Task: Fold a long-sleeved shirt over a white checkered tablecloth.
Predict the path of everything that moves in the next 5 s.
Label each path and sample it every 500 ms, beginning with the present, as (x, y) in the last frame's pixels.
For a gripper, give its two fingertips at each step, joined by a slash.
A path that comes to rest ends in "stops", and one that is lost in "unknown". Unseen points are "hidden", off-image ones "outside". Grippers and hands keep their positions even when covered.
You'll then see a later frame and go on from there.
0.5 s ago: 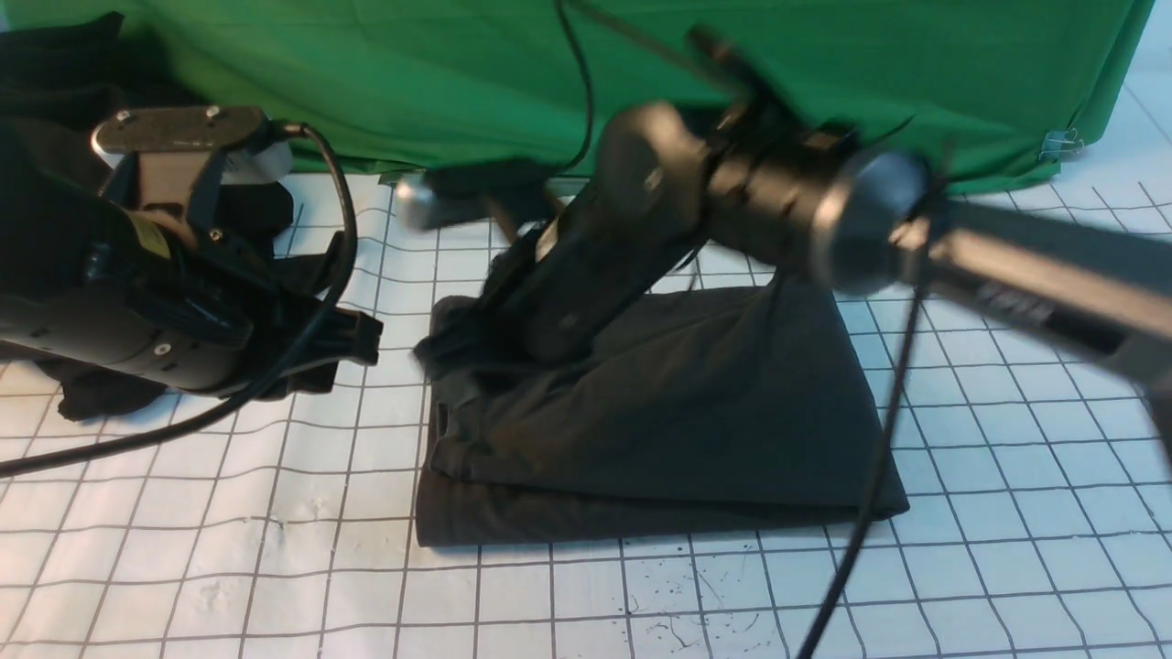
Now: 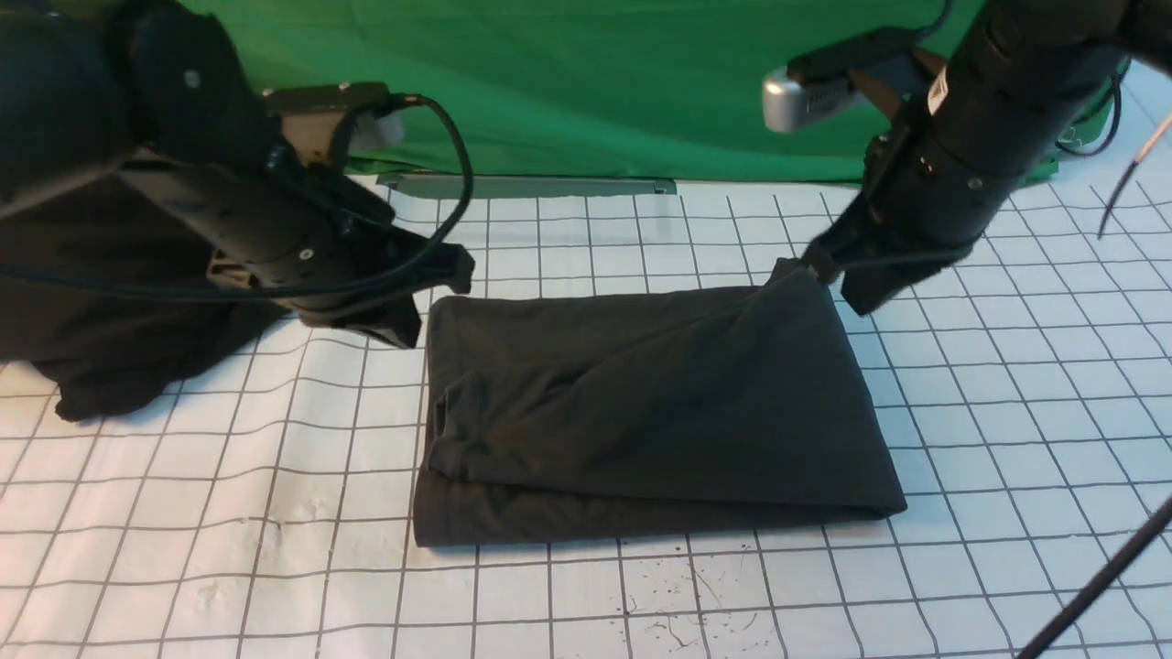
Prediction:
robot's left gripper: (409, 329)/(410, 329) (448, 367)/(489, 373) (473, 380)/(477, 381) (440, 370)/(444, 371) (400, 366)/(439, 374) (494, 364)/(497, 364) (456, 462)/(457, 462) (291, 233)/(293, 233) (45, 501)/(47, 501) stops
robot's right gripper: (852, 299)/(853, 299) (861, 362)/(861, 362) (845, 341)/(845, 341) (843, 338)/(843, 338) (838, 325)/(839, 325) (871, 365)/(871, 365) (937, 304)/(937, 304) outside outside outside outside

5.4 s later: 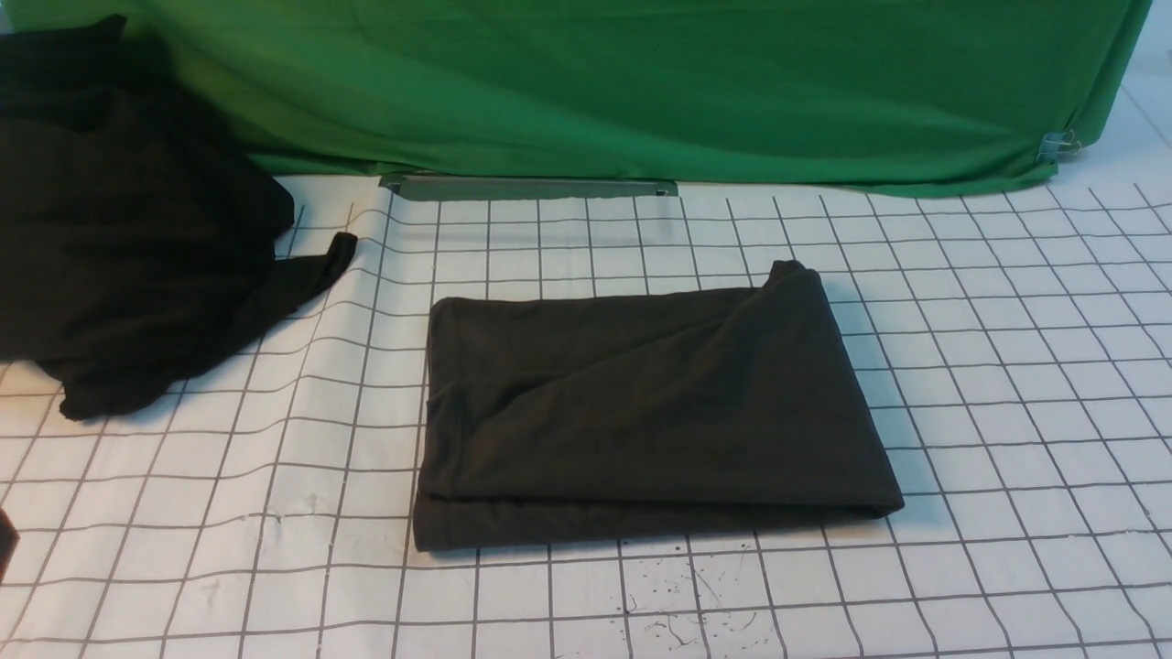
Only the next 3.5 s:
robot's left gripper: outside (25, 603)/(27, 603) stops

